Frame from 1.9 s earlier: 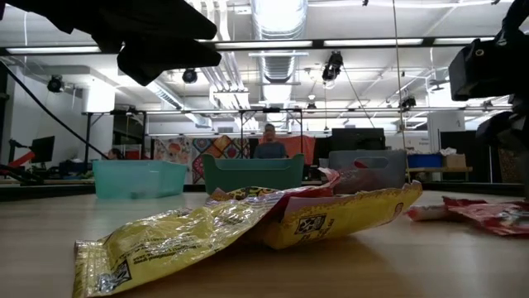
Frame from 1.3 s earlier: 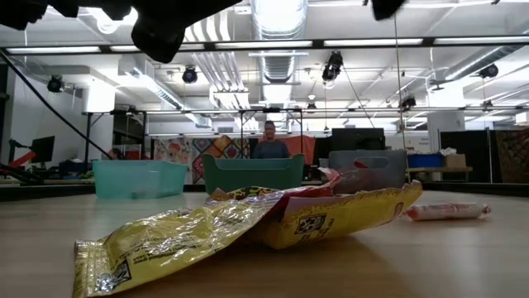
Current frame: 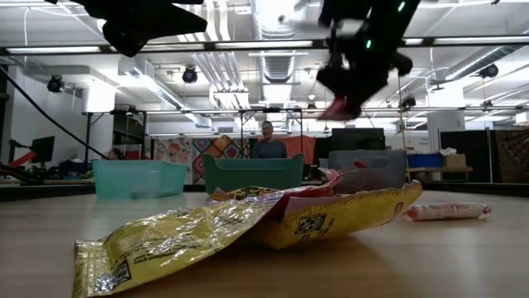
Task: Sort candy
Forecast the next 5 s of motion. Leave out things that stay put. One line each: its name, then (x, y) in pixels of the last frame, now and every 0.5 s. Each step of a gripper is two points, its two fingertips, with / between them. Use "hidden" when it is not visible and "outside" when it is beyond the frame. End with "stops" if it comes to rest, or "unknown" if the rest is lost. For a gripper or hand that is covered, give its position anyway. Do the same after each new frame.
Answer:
red candy packet 1: (339, 109) (342, 137) hidden hidden hidden hidden hidden hidden hidden hidden hidden
yellow candy packet 1: (246, 199) (246, 199) (246, 199) (249, 199) (255, 197) (252, 179) (218, 109) (216, 117) (228, 140) hidden hidden
robot's left gripper: (204, 25)/(202, 1) (204, 28)/(202, 6) (202, 49)/(195, 26) (231, 131)/(232, 121) (240, 191)/(247, 185) (245, 198)/(245, 197) (197, 92)/(197, 92) (210, 114)/(210, 114) (220, 131)/(222, 131) (225, 107)/(231, 106) (189, 46)/(186, 36)
robot's right gripper: (350, 108)/(350, 108) (344, 138)/(349, 136) (327, 119)/(335, 120) (329, 89)/(336, 92) (333, 96)/(340, 99) (328, 92)/(336, 96) (329, 89)/(338, 94) (325, 95)/(334, 100) (325, 94)/(333, 100) (341, 94)/(345, 105) (463, 179)/(447, 180)

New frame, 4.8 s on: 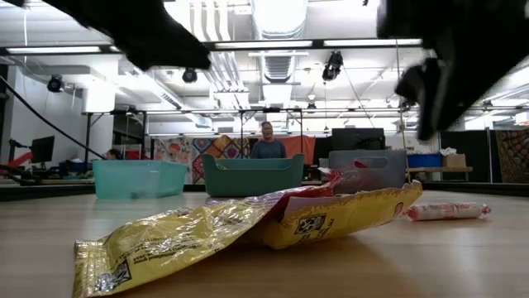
red and white candy roll: (447, 212) (446, 212) (409, 211) hidden hidden hidden hidden hidden (189, 131) hidden hidden
robot's left gripper: (210, 67)/(210, 60) (173, 32)/(169, 19) (171, 50)/(164, 36) (188, 77)/(186, 66) (188, 103)/(186, 98) (217, 183)/(221, 184) (217, 220)/(219, 226) (212, 214)/(212, 215) (170, 119)/(170, 120) (136, 161)/(138, 162) (148, 146)/(155, 148)
robot's right gripper: (435, 129)/(422, 137) (463, 224)/(452, 220) (402, 209)/(402, 209) (264, 104)/(264, 104) (277, 129)/(277, 129) (274, 125)/(274, 125) (274, 125)/(274, 125) (274, 125)/(274, 125) (272, 110)/(272, 110) (272, 111)/(272, 111) (276, 101)/(276, 101)

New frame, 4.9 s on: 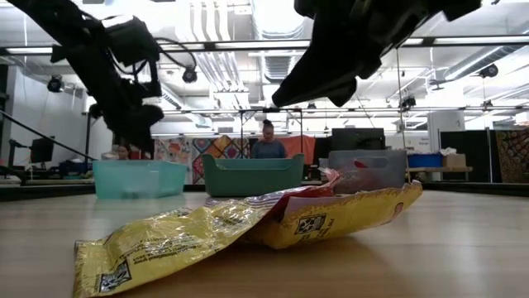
red candy packet 2: (291, 199) (291, 199) (291, 199) (291, 199) (276, 219) (289, 189) (308, 145) (326, 116) (337, 147) (336, 151) hidden
yellow candy packet 2: (169, 243) (169, 243) (169, 243) (169, 243) (169, 243) (163, 245) (156, 248) (150, 250) stops
yellow candy packet 3: (335, 216) (335, 216) (335, 216) (335, 216) (345, 212) stops
robot's left gripper: (143, 149)/(150, 152) (156, 107)/(158, 101) (110, 52)/(91, 27) (107, 84)/(86, 60) (109, 88)/(88, 65) (111, 88)/(91, 66) (113, 87)/(93, 66) (129, 87)/(113, 69) (140, 87)/(128, 71) (143, 64)/(129, 42) (134, 61)/(114, 35)
robot's right gripper: (276, 103)/(276, 103) (319, 63)/(319, 64) (341, 66)/(341, 67) (298, 150)/(299, 156) (284, 233)/(290, 225) (281, 214)/(281, 214) (280, 100)/(280, 100) (339, 111)/(339, 111) (341, 140)/(343, 140) (339, 143)/(341, 142) (337, 144)/(345, 143)

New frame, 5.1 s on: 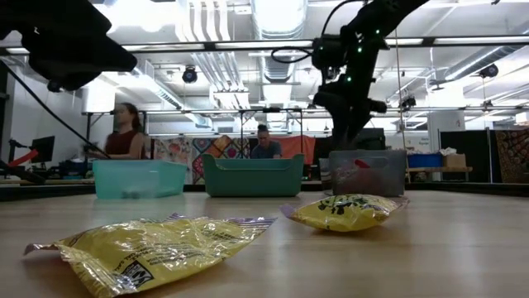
yellow candy packet 2: (150, 250) (150, 250) (150, 247) (153, 221) (165, 152) (177, 82) (190, 63) (204, 78) (218, 92) (239, 127) (255, 154)
robot's left gripper: (129, 62)/(107, 33) (108, 90)/(66, 60) (133, 200)/(41, 240) (120, 247)/(71, 283) (129, 199)/(127, 200) (146, 66)/(146, 65) (163, 67)/(163, 66) (177, 70)/(177, 68) (168, 80)/(162, 66) (156, 97)/(154, 87) (157, 113)/(158, 105)
robot's right gripper: (339, 141)/(348, 140) (350, 103)/(360, 107) (379, 70)/(386, 81) (408, 65)/(412, 78) (394, 67)/(391, 83) (315, 25)/(309, 32) (232, 80)/(234, 76) (210, 74)/(210, 73) (228, 91)/(228, 91) (258, 135)/(258, 135) (256, 145)/(257, 145)

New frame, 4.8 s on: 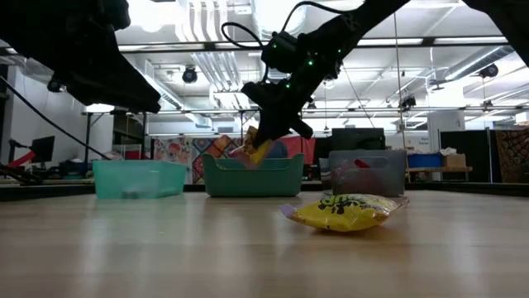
yellow candy packet 2: (252, 148) (259, 164) hidden hidden hidden hidden hidden hidden hidden hidden hidden
yellow candy packet 3: (344, 212) (344, 212) (344, 212) (344, 212) (344, 212) (344, 212) (347, 214) (340, 207) (267, 143) (227, 131) (234, 165)
robot's left gripper: (157, 107)/(157, 99) (157, 116)/(158, 109) (158, 115)/(159, 106) (173, 95)/(172, 81) (201, 107)/(200, 97) (246, 130)/(243, 125) (304, 198)/(318, 217) (300, 216)/(303, 220) (223, 122)/(223, 122) (210, 130)/(210, 130) (210, 139)/(214, 140)
robot's right gripper: (257, 145)/(257, 145) (256, 144)/(261, 147) (258, 127)/(267, 133) (280, 89)/(284, 98) (378, 124)/(365, 131) (400, 187)/(390, 193) (386, 200)/(380, 206) (381, 194)/(375, 203) (380, 48)/(372, 80) (347, 62)/(350, 82) (343, 68)/(347, 86)

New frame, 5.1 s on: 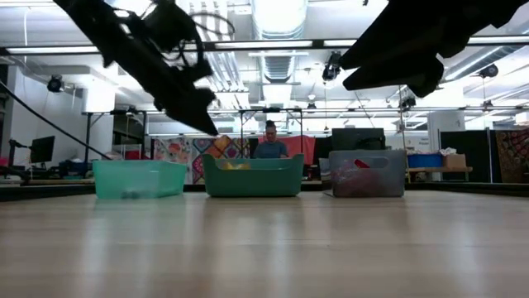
robot's left gripper: (210, 134)/(215, 136) (165, 60)/(163, 53) (98, 25)/(89, 17) (125, 39)/(118, 34) (105, 40)/(105, 40) (119, 73)/(119, 73) (120, 84)/(120, 83) (121, 90)/(121, 90) stops
robot's right gripper: (342, 69)/(345, 86) (315, 34)/(317, 50) outside (331, 43)/(330, 53) (348, 44)/(345, 51) (388, 44)/(387, 48) (398, 47)/(403, 55) stops

